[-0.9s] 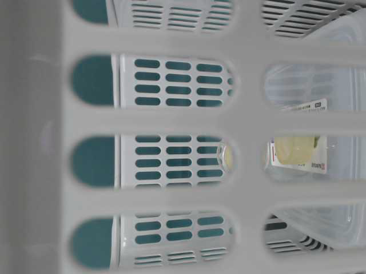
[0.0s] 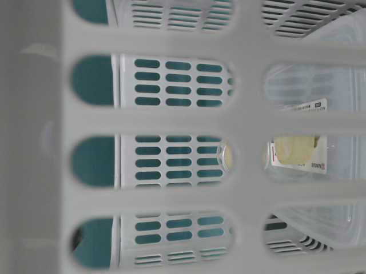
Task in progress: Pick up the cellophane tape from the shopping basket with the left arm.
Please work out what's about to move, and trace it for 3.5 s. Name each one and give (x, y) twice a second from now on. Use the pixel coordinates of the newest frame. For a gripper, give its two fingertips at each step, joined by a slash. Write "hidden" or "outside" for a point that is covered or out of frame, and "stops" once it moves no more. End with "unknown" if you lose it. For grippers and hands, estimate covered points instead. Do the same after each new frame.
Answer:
yellow cellophane tape roll: (295, 139) (295, 139) (295, 139) (296, 139) (297, 139) (248, 123) (147, 119) (107, 126)
black two-finger gripper: (82, 235)/(81, 229) (152, 192)/(149, 184) (217, 156)/(213, 147) (261, 150)/(255, 140) (306, 143)/(297, 133) (265, 125)/(261, 112) (157, 121)/(156, 110) (116, 129)/(115, 120)

